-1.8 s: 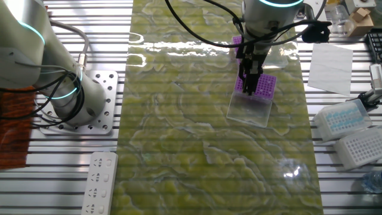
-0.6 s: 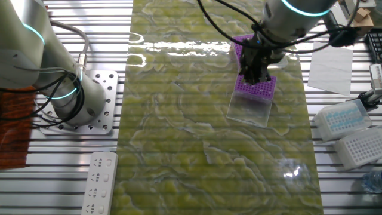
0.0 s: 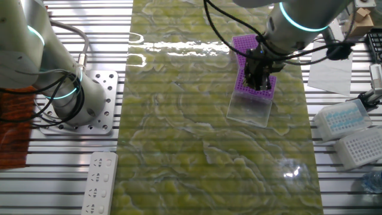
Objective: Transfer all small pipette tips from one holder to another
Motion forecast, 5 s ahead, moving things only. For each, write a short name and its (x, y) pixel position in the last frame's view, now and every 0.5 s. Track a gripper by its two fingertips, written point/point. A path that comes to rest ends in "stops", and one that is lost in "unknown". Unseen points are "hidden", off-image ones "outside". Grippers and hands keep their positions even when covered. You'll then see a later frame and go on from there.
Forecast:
gripper: (246, 85)/(246, 85) (248, 85)/(248, 85) (246, 80)/(246, 80) (246, 80)/(246, 80) (247, 80)/(247, 80) (250, 74)/(250, 74) (256, 64)/(257, 69) (248, 72)/(248, 72) (247, 76)/(247, 76) (245, 75)/(247, 80) (243, 75)/(245, 80)

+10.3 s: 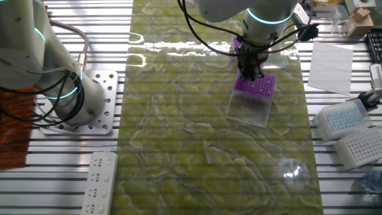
small clear pipette tip: (247, 81) (247, 80) (249, 76) (251, 70) (253, 64) (254, 61) (253, 61) (249, 60) (248, 59) stops
gripper: (243, 78)/(243, 79) (243, 78)/(243, 79) (244, 75)/(244, 76) (247, 69)/(248, 70) (251, 61)/(251, 61) (252, 59)/(252, 59) (252, 59)/(253, 59) (248, 57)/(249, 57) stops

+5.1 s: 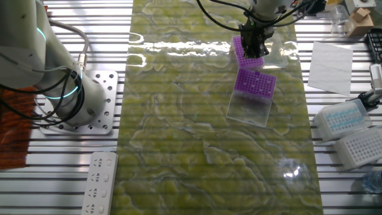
small clear pipette tip: (245, 84) (245, 84) (245, 84) (245, 84) (245, 84) (245, 84) (245, 84) (245, 84) (246, 84) (247, 82) (248, 68)
gripper: (246, 57)/(246, 58) (245, 58)/(245, 58) (245, 58)/(245, 59) (245, 60)/(245, 60) (244, 65)/(247, 69) (240, 75)/(244, 80) (243, 79)/(246, 84) (243, 82)/(246, 86) (244, 83)/(245, 85) (247, 78)/(248, 79) (250, 60)/(251, 60)

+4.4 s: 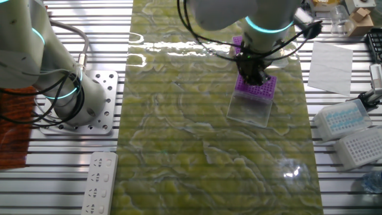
small clear pipette tip: (247, 84) (248, 71) (248, 58) (248, 50) (247, 51) stops
gripper: (246, 81)/(247, 81) (249, 63)/(250, 64) (250, 49)/(250, 50) (247, 48)/(247, 48) (247, 50)/(247, 50) (246, 51)/(247, 51) (247, 51)/(247, 51) (247, 51)/(247, 51) (247, 51)/(247, 51) (245, 53)/(246, 53) (244, 52)/(248, 57)

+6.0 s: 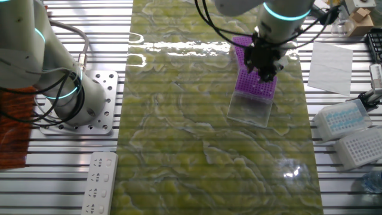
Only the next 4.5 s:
small clear pipette tip: (254, 86) (254, 86) (254, 86) (255, 84) (256, 79) (254, 67) (251, 50) (248, 48) (246, 47) (244, 45)
gripper: (251, 73)/(260, 81) (249, 81)/(258, 89) (251, 84)/(255, 88) (252, 85)/(255, 88) (255, 80)/(256, 80) (255, 61)/(256, 62) (250, 47)/(250, 48) (244, 41)/(244, 41) stops

